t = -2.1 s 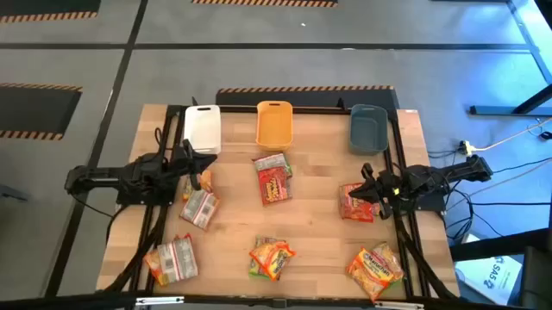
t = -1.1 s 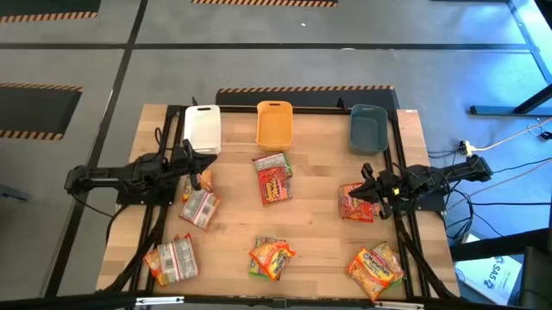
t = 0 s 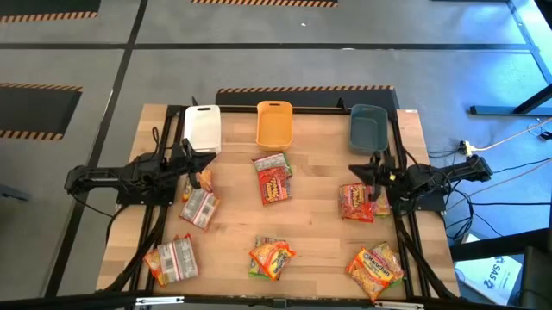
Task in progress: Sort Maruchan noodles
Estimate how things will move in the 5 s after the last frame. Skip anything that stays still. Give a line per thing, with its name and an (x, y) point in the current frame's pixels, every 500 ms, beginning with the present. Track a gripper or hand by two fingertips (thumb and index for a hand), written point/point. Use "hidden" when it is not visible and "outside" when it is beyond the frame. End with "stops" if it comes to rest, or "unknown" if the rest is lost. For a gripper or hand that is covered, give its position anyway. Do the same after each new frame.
red noodle packet: (274, 185) (274, 185) (274, 185) (274, 185) (274, 185) (274, 185) (274, 185) (275, 186) (276, 187) (278, 179) (285, 161)
robot's left gripper: (216, 154)/(217, 155) (211, 145)/(211, 145) (221, 152)/(221, 153) (229, 155)/(229, 156) (238, 165)/(238, 165) (246, 176)/(246, 177) (249, 189)/(249, 189) (261, 191)/(261, 192) (267, 194)/(267, 194) stops
robot's right gripper: (349, 167)/(349, 166) (346, 168)/(347, 167) (337, 169)/(338, 167) (319, 173)/(322, 165) (298, 186)/(302, 177) (289, 189)/(292, 179) (285, 191)/(288, 182) (284, 190)/(287, 181) (280, 195)/(283, 184) (277, 194)/(278, 188) (280, 184)/(281, 178)

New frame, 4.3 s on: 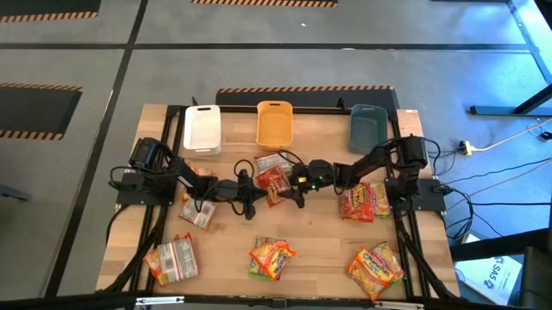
red noodle packet: (275, 186) (282, 168) (289, 151) (295, 133) (300, 111) (295, 114) (291, 127) (287, 129) (283, 130) (279, 131) (276, 131)
robot's left gripper: (268, 193)/(268, 193) (270, 193)/(270, 194) (270, 188)/(270, 189) (272, 171)/(272, 174) (269, 144)/(272, 155) (272, 125)/(274, 138) (274, 120)/(275, 133) (275, 129)/(273, 142) (275, 127)/(275, 141) (277, 127)/(277, 139) (277, 130)/(277, 136)
robot's right gripper: (277, 196)/(278, 187) (278, 190)/(279, 185) (289, 163)/(290, 157) (299, 139)/(299, 133) (301, 118)/(302, 112) (294, 125)/(294, 119) (290, 135)/(289, 129) (289, 136)/(289, 129) (287, 135)/(287, 129) (281, 138)/(281, 131) (281, 138)/(281, 132)

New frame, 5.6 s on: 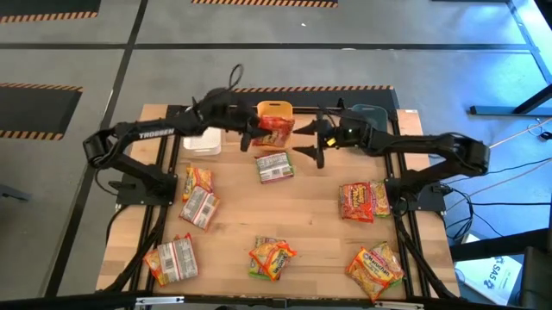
red noodle packet: (273, 132) (273, 114) (273, 102) (272, 108) (270, 114) (272, 113) (274, 114) (276, 113) stops
hand on the left: outside outside (245, 279)/(241, 271) (242, 276)/(244, 269) (241, 276)/(246, 267) (243, 272)/(251, 262) (246, 270)/(256, 259) (248, 269)/(255, 257) (253, 266)/(251, 255) (257, 279)/(250, 268) outside
robot's left gripper: (271, 126)/(271, 131) (268, 102)/(268, 108) (274, 99)/(274, 105) (273, 105)/(272, 110) (273, 111)/(273, 116) (274, 112)/(274, 118) (277, 112)/(276, 117) (279, 107)/(278, 116) (278, 99)/(278, 108) (279, 95)/(280, 106) (284, 123)/(286, 133)
robot's right gripper: (293, 149)/(294, 135) (298, 154)/(300, 140) (298, 157)/(301, 145) stops

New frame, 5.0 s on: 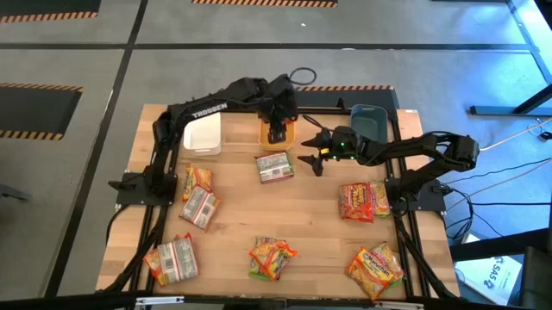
red noodle packet: (356, 202) (356, 202) (356, 202) (356, 202) (356, 202) (334, 206) (312, 210) (300, 212) stops
robot's left gripper: (284, 123)/(286, 133) (278, 162)/(278, 173) (268, 195)/(268, 205) (267, 205)/(269, 216) (268, 204)/(270, 215) (270, 205)/(272, 216) (271, 204)/(274, 214) (285, 203)/(287, 214) stops
robot's right gripper: (297, 157)/(301, 145) (297, 177)/(299, 165) (296, 188)/(299, 176) (327, 202)/(329, 193) (352, 210)/(358, 201) (329, 212)/(333, 200) (300, 218)/(302, 206) (319, 223)/(322, 212) (316, 215)/(322, 209) (307, 214)/(313, 210) (299, 213)/(304, 205)

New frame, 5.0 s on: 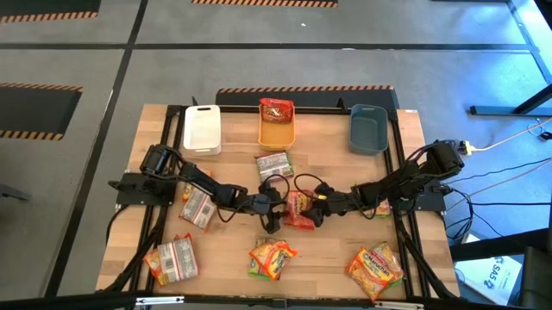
red noodle packet: (299, 210) (298, 208) (295, 209) (293, 209) (292, 209) (289, 208) (285, 206) (282, 204) (276, 184) (272, 164) (270, 157)
robot's left gripper: (285, 203)/(288, 212) (282, 203)/(285, 213) (279, 203)/(280, 213) (279, 201)/(281, 211) (282, 191)/(284, 204) (283, 196)/(284, 208) (282, 202)/(283, 209) (281, 200)/(281, 207) (272, 178)/(273, 185) (268, 155)/(269, 163) (268, 152)/(269, 159)
robot's right gripper: (299, 213)/(304, 205) (297, 209)/(300, 205) (295, 210)/(297, 204) (294, 211)/(295, 205) (293, 211)/(295, 204) (287, 210)/(287, 202) (282, 209)/(283, 201) (290, 208)/(291, 192) (304, 181)/(306, 166) (295, 150)/(297, 136) (277, 155)/(277, 142)

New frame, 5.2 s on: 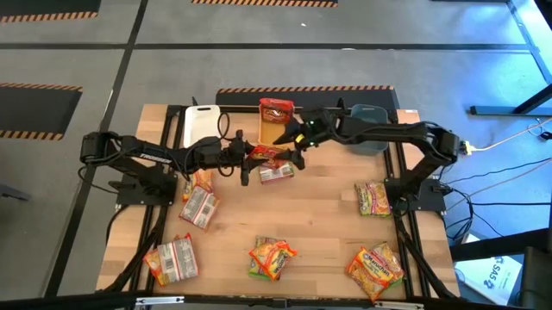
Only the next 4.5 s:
red noodle packet: (269, 157) (268, 157) (268, 149) (268, 139) (273, 105) (273, 112) (278, 117) stops
hand on the right: outside outside outside outside outside (308, 293)/(310, 283) (303, 288)/(307, 279) (301, 285)/(306, 275) (298, 283)/(304, 273) (294, 282)/(303, 271)
robot's left gripper: (268, 152)/(269, 159) (268, 154)/(269, 161) (266, 154)/(267, 165) (246, 159)/(248, 170) (247, 165)/(249, 175) stops
robot's right gripper: (273, 160)/(273, 147) (269, 163)/(269, 156) (269, 160)/(269, 155) (272, 140)/(272, 135) (276, 107)/(277, 102) (276, 117)/(277, 112) (278, 120)/(279, 116) (279, 123)/(280, 118) (279, 123)/(282, 113) (278, 118)/(281, 105)

